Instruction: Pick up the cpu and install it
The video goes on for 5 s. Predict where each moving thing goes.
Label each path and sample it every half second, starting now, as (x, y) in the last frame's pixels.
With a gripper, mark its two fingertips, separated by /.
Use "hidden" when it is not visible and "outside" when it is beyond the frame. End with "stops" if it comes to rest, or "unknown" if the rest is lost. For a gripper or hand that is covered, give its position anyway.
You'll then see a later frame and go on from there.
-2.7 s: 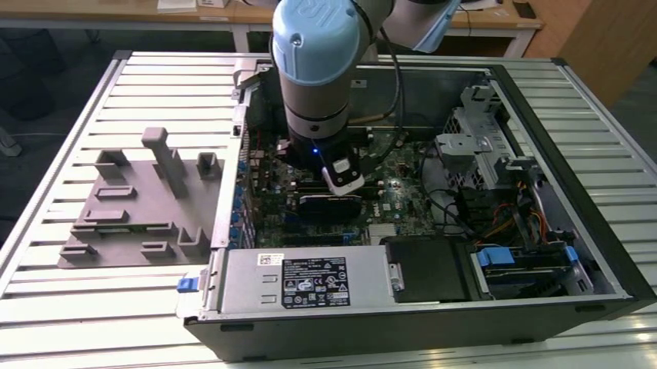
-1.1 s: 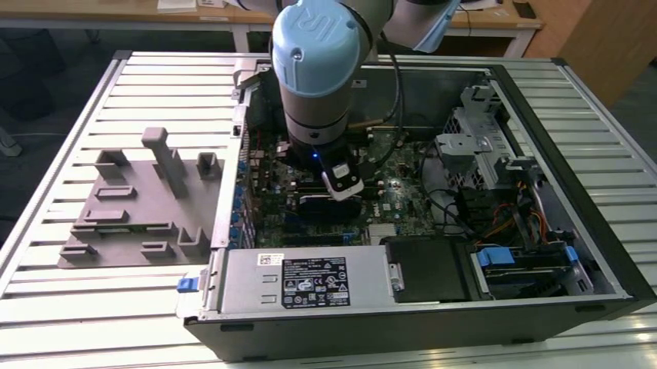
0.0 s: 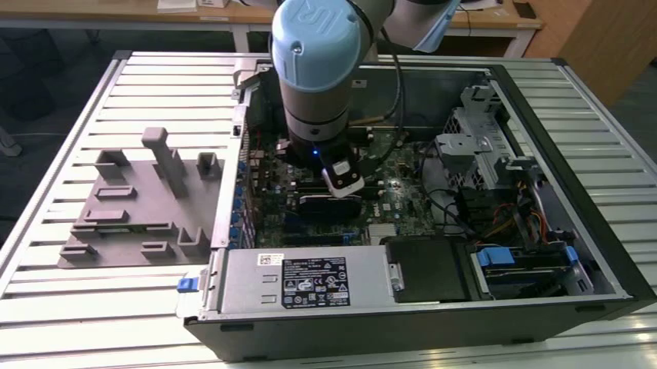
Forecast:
gripper: (318, 173)/(318, 173) (319, 169)/(318, 169) (319, 166)/(319, 166) (320, 167)/(319, 167) (321, 169)/(320, 169) (326, 169)/(326, 169) (330, 169)/(330, 169) (334, 166)/(334, 166) (335, 163)/(335, 163) (339, 162)/(338, 162) (341, 159)/(341, 159)

